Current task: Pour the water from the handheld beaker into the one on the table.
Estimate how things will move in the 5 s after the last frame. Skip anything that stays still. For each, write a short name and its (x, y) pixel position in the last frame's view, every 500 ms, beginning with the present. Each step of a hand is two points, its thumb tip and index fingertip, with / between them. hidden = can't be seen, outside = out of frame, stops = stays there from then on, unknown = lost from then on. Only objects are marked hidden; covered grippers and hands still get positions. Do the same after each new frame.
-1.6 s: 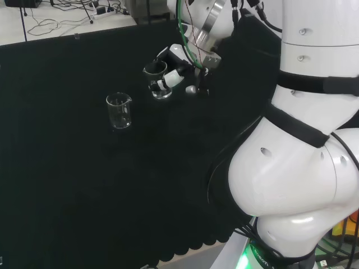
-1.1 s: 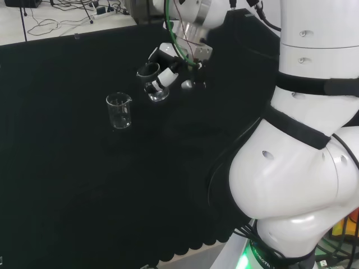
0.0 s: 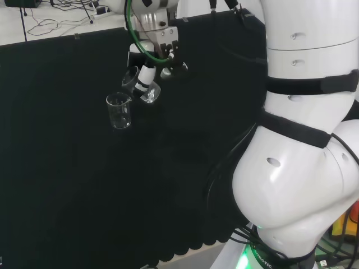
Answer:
clear glass beaker: (141, 86) (141, 86) (141, 87) (139, 87) (138, 87) (138, 86) (137, 86) (136, 86) stops
five-fingered robot hand: (136, 95)/(132, 75) (137, 96)/(131, 75) (137, 97)/(130, 76) (135, 98)/(127, 77) (134, 98)/(126, 77) (134, 98)/(127, 77) (133, 98)/(126, 77) (132, 98)/(125, 76) stops

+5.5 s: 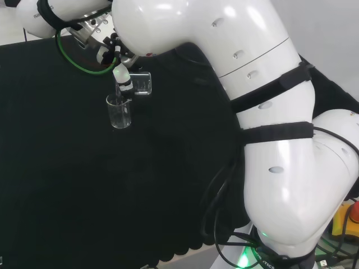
robot's hand: (128, 89) (127, 90) (126, 90) (126, 89) (126, 88) (126, 87) (125, 87) (124, 88) (124, 87) (124, 87) (122, 84)

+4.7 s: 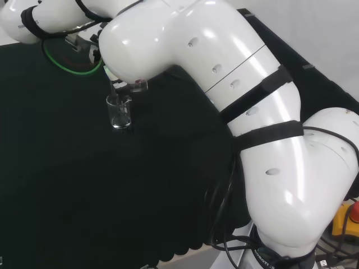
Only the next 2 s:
clear glass beaker: (129, 82) (129, 81) (130, 78) (135, 74) (141, 70)
five-fingered robot hand: (125, 94)/(117, 73) (124, 92)/(117, 71) (124, 90)/(118, 69) (130, 85)/(124, 64) (136, 81)/(130, 60)

